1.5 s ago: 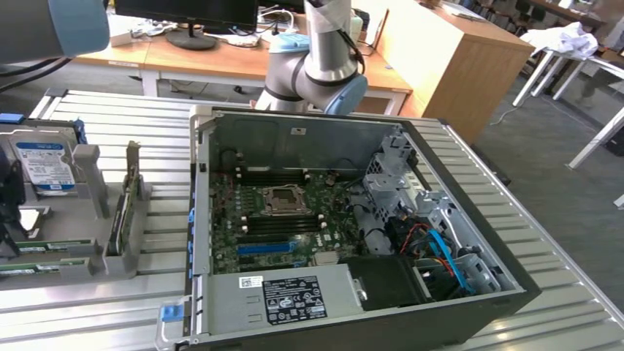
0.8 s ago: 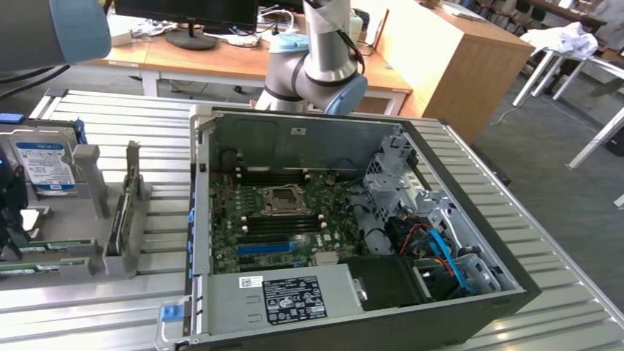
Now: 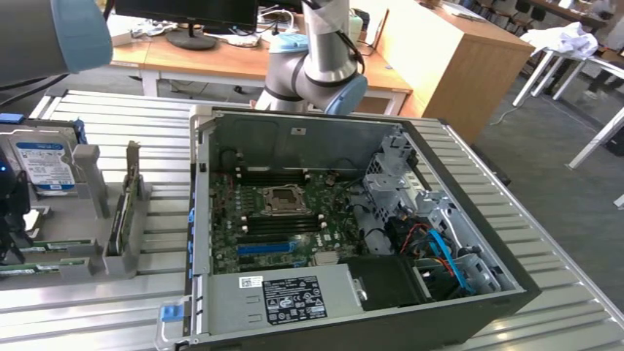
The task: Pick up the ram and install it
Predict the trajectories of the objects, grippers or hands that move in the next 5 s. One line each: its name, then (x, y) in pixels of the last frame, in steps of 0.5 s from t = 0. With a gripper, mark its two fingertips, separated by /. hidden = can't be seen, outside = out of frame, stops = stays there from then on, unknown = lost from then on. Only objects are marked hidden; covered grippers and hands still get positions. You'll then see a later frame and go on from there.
gripper: (24, 249)/(17, 264) (24, 251)/(18, 265) (24, 252)/(17, 267) (24, 254)/(17, 268) (25, 256)/(19, 270) (27, 258)/(20, 272) (27, 260)/(21, 274) (28, 259)/(22, 274) (32, 260)/(26, 274) (37, 260)/(31, 274) (41, 260)/(35, 274)

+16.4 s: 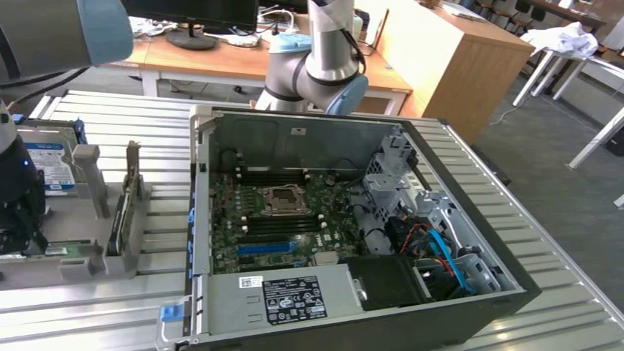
green RAM stick: (28, 254) (24, 247) (20, 238) (16, 228) (12, 216) (9, 205) (7, 193) (5, 181) (4, 172) (3, 163) (2, 154)
gripper: (37, 250)/(37, 251) (33, 242)/(33, 243) (29, 233)/(28, 234) (23, 222)/(22, 223) (17, 211)/(16, 212) (10, 198)/(10, 199) (4, 185)/(3, 186) outside outside outside outside

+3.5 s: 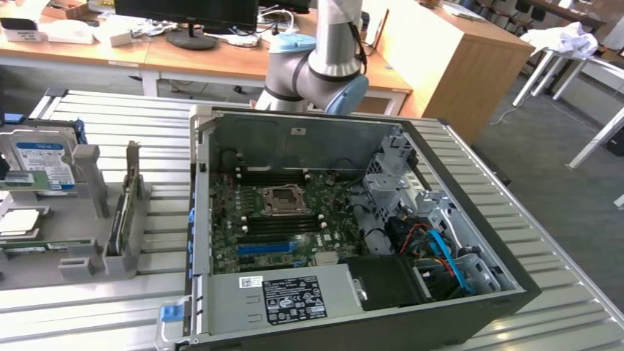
green RAM stick: (5, 181) (4, 172) (3, 163) (2, 154) (2, 145) (1, 137) stops

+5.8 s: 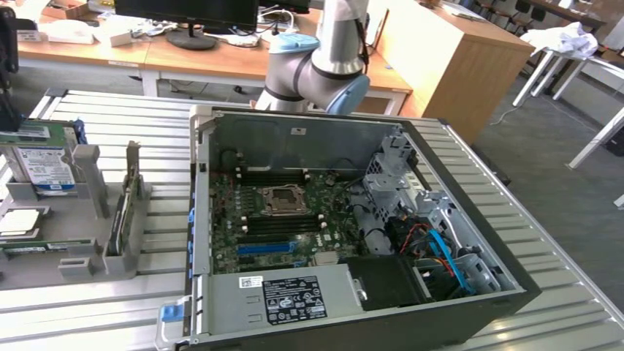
green RAM stick: (6, 133) (11, 133) (21, 134) (35, 135) (48, 135) (63, 136) (78, 137) (93, 138) (109, 139) (125, 140) (142, 142)
gripper: (14, 128)/(13, 129) (29, 129)/(28, 130) (45, 130)/(44, 131) (62, 131)/(62, 132) (78, 132)/(78, 133) (94, 133)/(93, 134) (110, 134)/(109, 135) (125, 135)/(125, 136) (140, 135)/(140, 136) (157, 137)/(157, 138) (173, 138)/(173, 139)

